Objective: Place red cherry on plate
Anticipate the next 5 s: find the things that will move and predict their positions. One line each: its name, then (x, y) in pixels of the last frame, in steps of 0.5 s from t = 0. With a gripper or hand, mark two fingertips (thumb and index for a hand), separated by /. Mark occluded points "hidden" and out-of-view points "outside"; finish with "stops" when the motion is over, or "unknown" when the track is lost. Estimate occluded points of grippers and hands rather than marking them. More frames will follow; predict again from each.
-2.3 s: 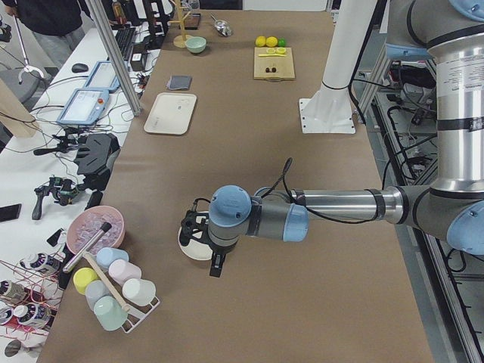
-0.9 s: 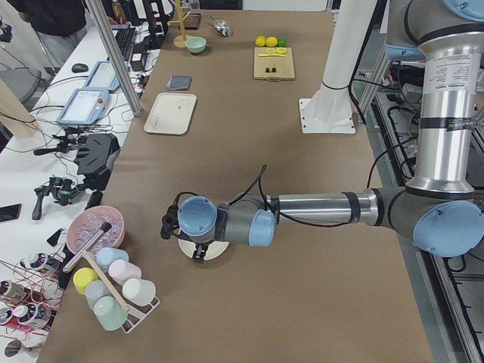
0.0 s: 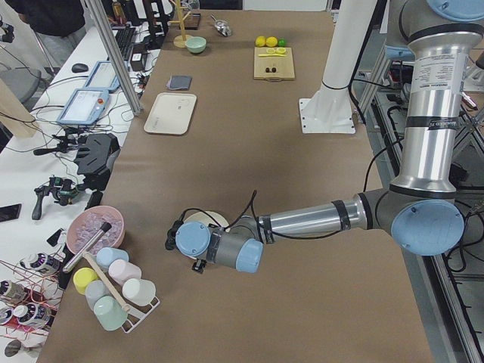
cream round plate: (205, 236) (205, 236) (205, 236) (205, 236) (205, 236) (205, 236) (205, 236) (210, 235) (215, 235) (220, 231) (216, 197)
hand on the left: (27, 21)/(24, 24) (28, 25)/(25, 28) (29, 28)/(26, 31) (29, 29)/(26, 33) (30, 31)/(27, 34) (38, 37)/(35, 42) (58, 50)/(55, 56) (59, 49)/(55, 55) (60, 48)/(55, 54) (60, 47)/(55, 53) outside
robot's left gripper: (204, 263)/(213, 239) (197, 263)/(206, 238) (197, 260)/(206, 237) (197, 266)/(207, 243) (199, 268)/(208, 246) (202, 265)/(208, 242) (206, 264)/(211, 241) (209, 267)/(214, 247) (211, 268)/(216, 252) (215, 263)/(216, 261) (214, 242)/(214, 241)

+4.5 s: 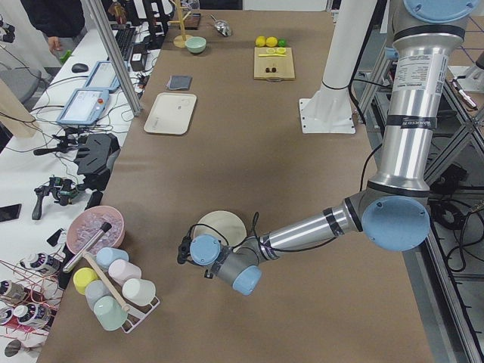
cream round plate: (220, 234) (217, 200) (213, 167) (212, 134) (223, 109) (232, 100) (234, 109) (236, 111) stops
robot's left gripper: (215, 263)/(215, 261) (214, 246)/(214, 244) (209, 196)/(209, 195) (209, 157)/(209, 156) (220, 127)/(220, 126) (231, 118)/(231, 117) (231, 126)/(231, 125) (236, 128)/(236, 127) (232, 130)/(234, 117) (214, 128)/(217, 109) (197, 161)/(204, 139)

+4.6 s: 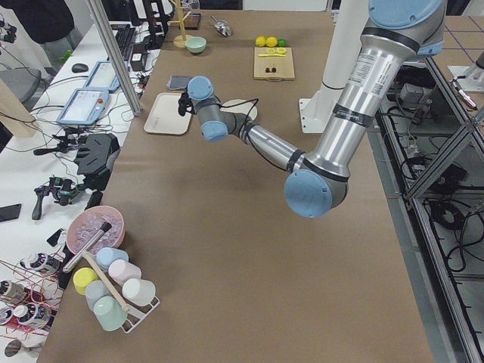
robot's left gripper: (209, 133)/(213, 114) (197, 166)/(204, 144) (197, 180)/(205, 157) (202, 181)/(210, 158) (195, 213)/(205, 189) (194, 215)/(203, 190) (195, 216)/(203, 190) stops
robot's right gripper: outside outside outside outside outside outside (245, 22)/(246, 15) (259, 48)/(260, 39) (267, 64)/(268, 56) (265, 73)/(267, 66) (268, 72)/(269, 66)

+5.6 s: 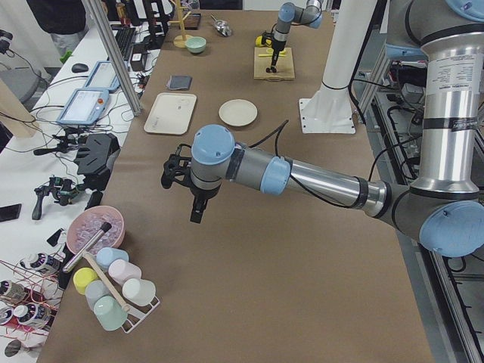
dark red cherry pair: (271, 70) (271, 69) (268, 66) (260, 56) (246, 62) (238, 80) (233, 99) (231, 112) stops
hand on the left: outside outside outside outside outside outside outside (58, 47)/(54, 52) (36, 47)/(33, 51) (40, 53)/(36, 57) (45, 58)/(40, 64)
robot's left gripper: (197, 217)/(205, 191) (196, 217)/(205, 190) (196, 217)/(205, 190) (197, 217)/(205, 190) (198, 219)/(205, 192) (202, 223)/(209, 196) (204, 227)/(210, 200) (205, 229)/(211, 202) (206, 230)/(212, 202) (206, 230)/(211, 202) (210, 234)/(214, 206)
robot's right gripper: (272, 71)/(272, 69) (273, 71)/(273, 70) (272, 67)/(272, 66) (265, 53)/(265, 53) (249, 61)/(249, 60) (235, 82)/(235, 82) (230, 105)/(230, 105) (232, 112)/(232, 111) (232, 113)/(233, 112) (237, 102)/(240, 91) (241, 69)/(243, 58)

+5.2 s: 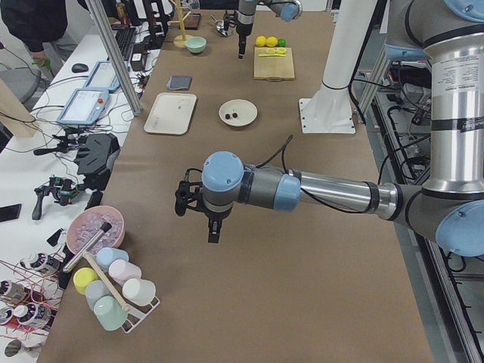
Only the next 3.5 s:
robot's left gripper: (213, 236)/(216, 208) (214, 247)/(218, 219) (208, 245)/(215, 219) (199, 242)/(207, 216) (185, 251)/(194, 227) (192, 274)/(200, 247) (203, 277)/(210, 249) (203, 266)/(210, 239)
robot's right gripper: (240, 60)/(240, 49) (233, 41)/(230, 30) (223, 24)/(221, 16) (229, 13)/(228, 7) (238, 8)/(237, 2) stops

